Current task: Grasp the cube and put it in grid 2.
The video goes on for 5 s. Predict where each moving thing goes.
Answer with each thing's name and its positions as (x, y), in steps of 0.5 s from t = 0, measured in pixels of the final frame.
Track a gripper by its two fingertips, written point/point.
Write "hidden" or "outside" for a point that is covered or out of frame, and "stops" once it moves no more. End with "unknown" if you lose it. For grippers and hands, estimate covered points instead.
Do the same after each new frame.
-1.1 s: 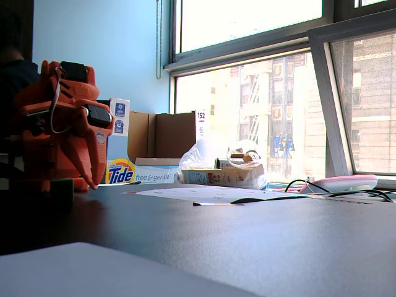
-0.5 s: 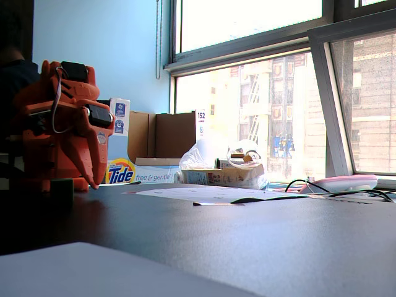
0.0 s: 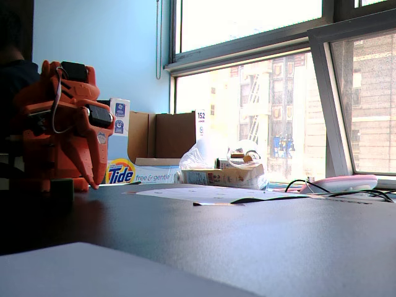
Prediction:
green cube: (62, 191) (62, 191) (62, 191) (62, 191) (62, 191) (62, 191) (63, 187) (100, 139) (176, 113) (225, 128) (240, 154)
orange robot gripper: (97, 189)/(98, 185) (97, 189)/(98, 185) (97, 188)/(98, 184) (90, 173)/(107, 158) (65, 178)/(71, 167) (59, 184)/(61, 179) (60, 184)/(61, 183) (90, 134)/(100, 135) (163, 112)/(181, 108) (214, 129)/(234, 125) (229, 155)/(249, 153)

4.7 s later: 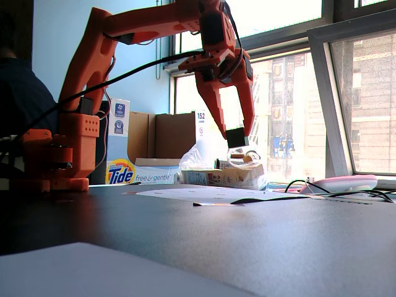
green cube: (237, 138) (241, 165) (246, 187) stops
orange robot gripper: (226, 139)/(246, 136) (231, 165)/(251, 164) (235, 187)/(256, 188) (229, 145)/(259, 138) (206, 102)/(241, 89) (124, 125)/(147, 119) (87, 158)/(100, 155) (89, 176)/(98, 171) (95, 182)/(98, 178) (97, 189)/(99, 186) (97, 189)/(99, 186)

